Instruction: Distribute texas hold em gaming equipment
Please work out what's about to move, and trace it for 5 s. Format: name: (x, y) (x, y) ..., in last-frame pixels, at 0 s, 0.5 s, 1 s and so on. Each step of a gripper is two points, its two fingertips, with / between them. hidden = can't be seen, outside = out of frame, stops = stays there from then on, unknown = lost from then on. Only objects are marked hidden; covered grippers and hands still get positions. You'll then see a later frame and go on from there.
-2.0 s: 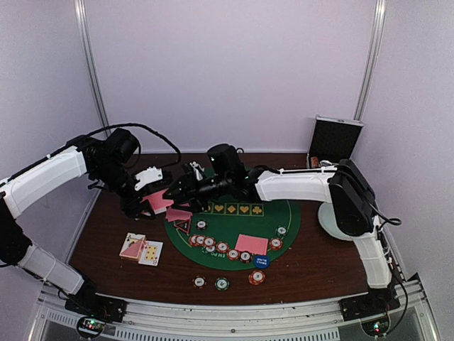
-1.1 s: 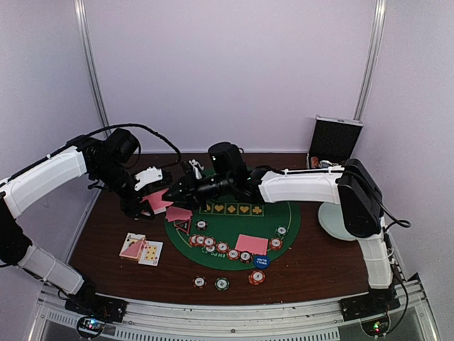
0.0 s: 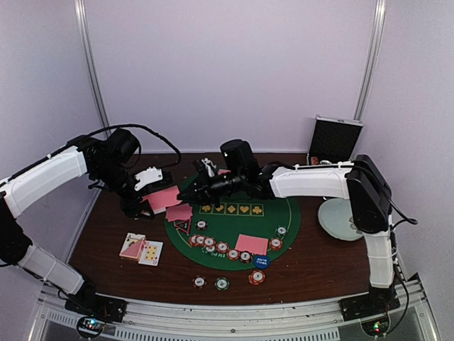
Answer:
red-backed card deck: (154, 204) (153, 204) (153, 205) (144, 204) (138, 203) (138, 204) (138, 204) (138, 203) (140, 204) (145, 205) (146, 205)
black ten playing card: (166, 198) (193, 189) (224, 177) hidden hidden hidden hidden (213, 202) stops
king playing card: hidden (203, 187) (224, 177) hidden hidden hidden hidden (212, 202) stops
low number playing card: (154, 202) (153, 202) (153, 203) (144, 203) (138, 202) (138, 202) (138, 202) (138, 202) (140, 203) (145, 204) (146, 204)
robot's left gripper: (151, 201)/(153, 217) (150, 201)/(153, 217) (149, 203)/(152, 219) (138, 202)/(142, 218) (133, 201)/(138, 217) (133, 202)/(137, 218) (133, 203)/(137, 218) (134, 202)/(138, 217) (136, 203)/(140, 218) (141, 203)/(144, 218) (143, 204)/(146, 219)
robot's right gripper: (179, 198)/(179, 198) (203, 180)/(203, 180) (231, 173)/(231, 173) (229, 186)/(229, 186) (209, 194)/(209, 194) (210, 198)/(210, 198) (216, 209)/(216, 201) (216, 192)/(223, 174) (223, 160)/(246, 159) (204, 185)/(225, 196) (198, 176)/(217, 181)

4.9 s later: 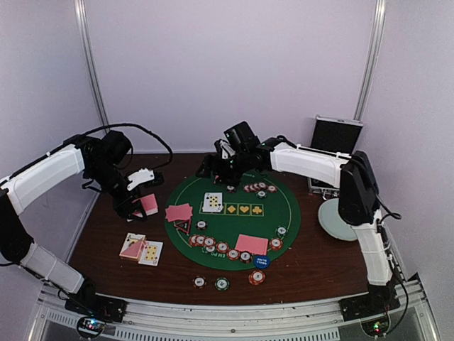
black ten playing card: (213, 202) (213, 202) (213, 202) (214, 203) (222, 204) stops
low number playing card: (146, 204) (146, 204) (146, 204) (146, 204) (146, 204) (146, 204) (147, 204) (149, 204) (153, 204) (154, 205) (158, 205)
robot's left gripper: (143, 204)/(146, 219) (143, 204)/(146, 219) (143, 205)/(146, 219) (142, 205)/(145, 219) (142, 205)/(145, 219) (142, 205)/(145, 219) (143, 205)/(146, 220) (146, 204)/(148, 219) (151, 203)/(153, 219) stops
robot's right gripper: (197, 175)/(217, 182) (211, 195)/(228, 193) (212, 200)/(226, 195) (214, 202)/(227, 198) (221, 205)/(232, 201) (223, 206)/(234, 204) (193, 178)/(211, 186) (171, 191)/(186, 205) (162, 200)/(177, 215) (152, 204)/(166, 220) (151, 205)/(164, 221)

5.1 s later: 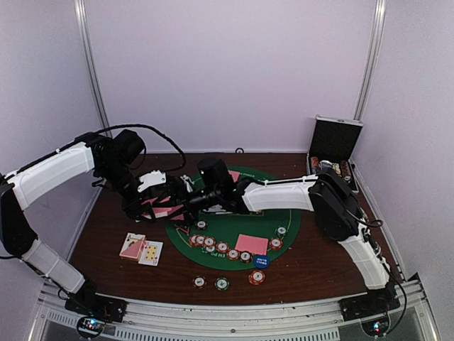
low number playing card: (159, 205) (162, 204) (162, 203) (162, 203) (165, 203) (179, 200) hidden hidden hidden hidden (231, 205)
robot's right gripper: (155, 205)/(167, 220) (162, 202)/(172, 216) (168, 200)/(173, 208) (167, 203)/(169, 207) (175, 206)/(175, 206) (208, 196)/(208, 196) (247, 184)/(248, 184) (247, 186)/(247, 186) (235, 198)/(235, 197) (235, 214)/(239, 204) (235, 182)/(253, 171)

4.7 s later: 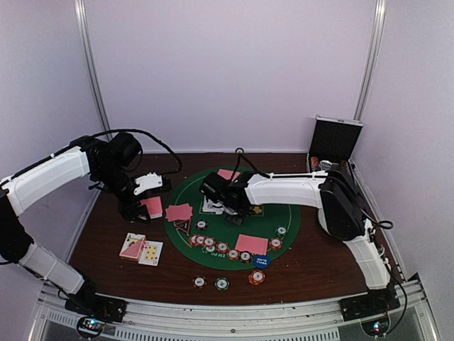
red-backed playing card: (150, 207) (150, 207) (152, 206) (153, 205) (154, 205) (161, 204) (164, 203) (167, 203) (179, 200) (231, 195) (246, 201)
robot's right gripper: (237, 214)/(243, 201) (216, 169)/(238, 167) (173, 201)/(192, 213) (160, 197)/(175, 213) (149, 200)/(163, 217) (159, 202)/(168, 216) (166, 201)/(171, 210) (170, 203)/(171, 206) (185, 198)/(185, 198) (236, 188)/(236, 188) (250, 199)/(251, 199)

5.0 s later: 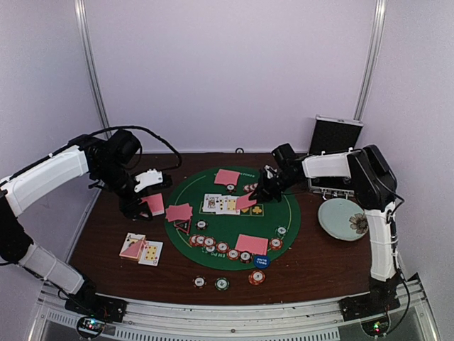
red-backed playing card: (152, 204) (152, 204) (153, 203) (155, 200) (156, 198) (156, 198) (160, 201) (162, 203) (163, 203) (178, 200) (216, 196)
robot's right gripper: (250, 199)/(251, 199) (253, 202)/(263, 207) (233, 178)/(250, 187) (176, 193)/(191, 206) (163, 198)/(177, 212) (154, 196)/(167, 212) (158, 201)/(167, 213) (164, 201)/(169, 209) (169, 204)/(171, 207) (182, 204)/(182, 204) (235, 187)/(235, 187)

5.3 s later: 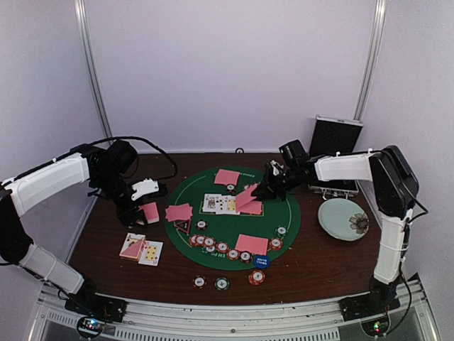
red-backed card deck: (148, 214) (143, 215) (142, 210) (133, 213) (124, 219) (124, 222) (125, 227) stops
red-backed playing card: (247, 197) (251, 213) stops
robot's left gripper: (144, 211)/(147, 226) (140, 213)/(143, 228) (139, 208)/(143, 223) (119, 213)/(126, 225) (118, 220)/(126, 230) (121, 221)/(129, 230) (119, 218)/(130, 231) (117, 183)/(132, 193) (122, 197)/(139, 203) (118, 197)/(137, 203) (115, 197)/(136, 203)
robot's right gripper: (252, 195)/(252, 196) (258, 214)/(261, 216) (259, 207)/(273, 213) (259, 193)/(276, 200) (260, 199)/(277, 206) (260, 199)/(277, 206) (261, 195)/(281, 203) (284, 178)/(311, 183) (340, 189)/(367, 191) (355, 189)/(381, 194) (352, 185)/(377, 190)

